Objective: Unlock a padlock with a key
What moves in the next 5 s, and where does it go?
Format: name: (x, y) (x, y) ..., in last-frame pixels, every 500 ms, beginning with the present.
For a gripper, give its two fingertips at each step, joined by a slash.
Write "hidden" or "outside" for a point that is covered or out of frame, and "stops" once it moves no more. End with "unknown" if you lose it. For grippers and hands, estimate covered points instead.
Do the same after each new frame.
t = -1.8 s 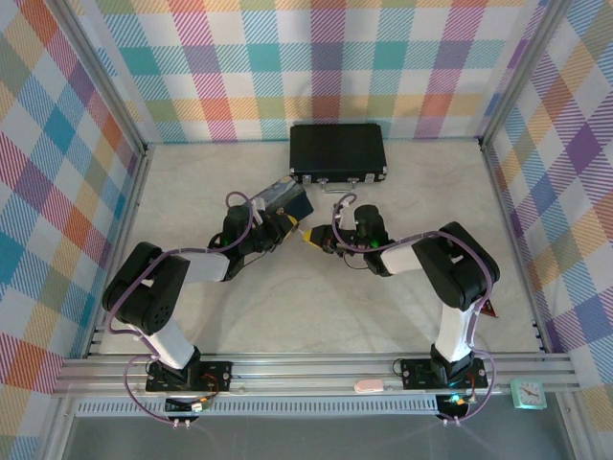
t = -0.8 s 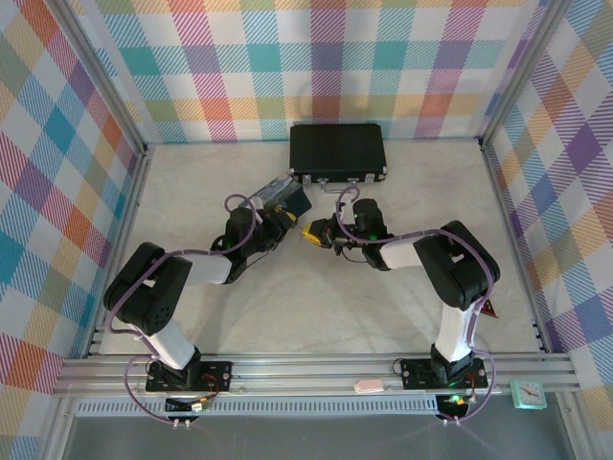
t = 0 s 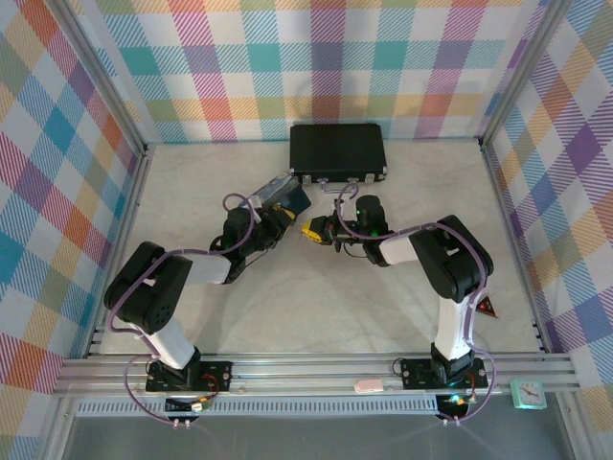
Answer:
robot's left gripper: (293, 217)/(294, 215) (293, 220)/(295, 219) (294, 220)/(295, 219) (292, 216)/(293, 214) (289, 215)/(291, 213) (289, 221)/(290, 220) (289, 222)/(291, 221) (287, 219)/(289, 218) (283, 219)/(284, 217) stops
robot's right gripper: (302, 226)/(302, 227) (303, 230)/(303, 230) (303, 228)/(304, 229) (300, 226)/(300, 226) (297, 225)/(298, 226) (300, 231)/(300, 231) (300, 230)/(300, 231) (296, 227)/(296, 227) (293, 224)/(293, 225) (292, 225)/(292, 225) (289, 221)/(289, 221)

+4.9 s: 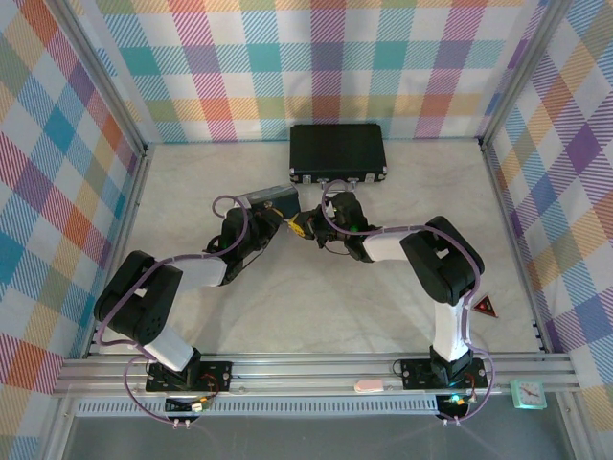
blue Starry Night tin box: (270, 207) (280, 210) (289, 212) (292, 212) (294, 212) (295, 211) (290, 209) (287, 208) (287, 211) (284, 209) (279, 206)
small black padlock: (280, 218) (285, 222) (291, 226) (294, 226) (295, 225) (297, 223) (293, 220) (291, 219) (291, 220) (289, 221) (286, 223)
small silver keys on ring: (289, 223) (296, 231) (302, 238) (304, 238) (305, 235) (306, 233) (303, 230) (301, 229) (300, 231) (298, 231) (294, 232)
robot's left gripper: (280, 215)/(282, 214) (291, 224)/(292, 222) (295, 226)/(296, 224) (296, 223)/(298, 222) (298, 220)/(299, 219) (298, 220)/(299, 219) (296, 218)/(297, 217) (296, 217)/(297, 215) (294, 220)/(296, 219) (294, 214)/(295, 213) (288, 211)/(289, 211)
robot's right gripper: (289, 220)/(289, 221) (296, 224)/(300, 230) (301, 227)/(303, 231) (300, 223)/(303, 228) (303, 226)/(304, 229) (305, 227)/(305, 228) (302, 223)/(302, 223) (300, 221)/(301, 222) (297, 222)/(297, 223) (297, 217)/(297, 218) (293, 214)/(293, 214)

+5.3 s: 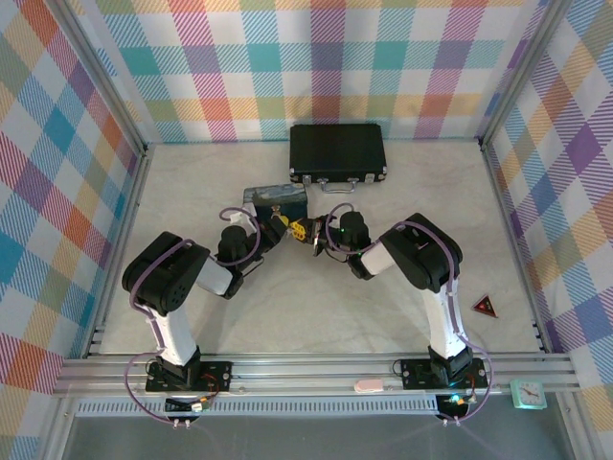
blue Starry Night tin box: (276, 204) (281, 213) (287, 220) (289, 222) (290, 222) (290, 221) (290, 216) stops
small black padlock: (284, 223) (288, 237) (291, 248) (293, 254) hidden hidden hidden hidden hidden (286, 249) (285, 249)
small silver keys on ring: (292, 232) (297, 246) (300, 255) (302, 261) hidden hidden hidden hidden hidden (292, 260) (292, 258)
robot's left gripper: (285, 219)/(287, 219) (289, 233)/(291, 232) (290, 243)/(292, 242) (275, 247)/(286, 238) (239, 240)/(251, 227) (243, 235)/(253, 222) (246, 240)/(255, 229) (266, 243)/(274, 236) (281, 238)/(284, 235) stops
robot's right gripper: (292, 221)/(292, 222) (304, 228)/(305, 237) (312, 226)/(321, 230) (292, 249)/(306, 245) (281, 263)/(295, 252) (286, 261)/(298, 248) (293, 249)/(295, 247) (290, 252)/(291, 251) (288, 254)/(289, 253) (288, 252)/(292, 249) (302, 225)/(324, 223)

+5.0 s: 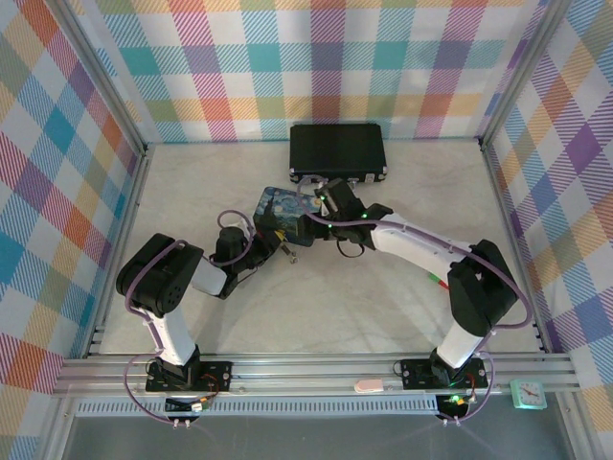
small black padlock: (285, 249) (283, 248) (280, 246) (272, 246) (270, 262) (264, 285) (271, 281) stops
small silver keys on ring: (292, 258) (290, 255) (288, 252) (284, 251) (279, 267) (271, 291) stops
robot's left gripper: (280, 235)/(280, 235) (278, 234)/(278, 234) (270, 234)/(270, 234) (261, 233)/(261, 233) (263, 247)/(263, 247) (261, 267)/(261, 267) (246, 270)/(264, 263) (193, 227)/(221, 216) (181, 228)/(209, 223) (185, 231)/(216, 227) (186, 228)/(219, 224)
robot's right gripper: (302, 226)/(324, 223) (297, 215)/(318, 219) (302, 217)/(314, 224) (304, 216)/(315, 224) (303, 214)/(324, 220) (324, 219)/(348, 223) (361, 211)/(387, 216) (413, 213)/(440, 216) (412, 223)/(445, 225) stops

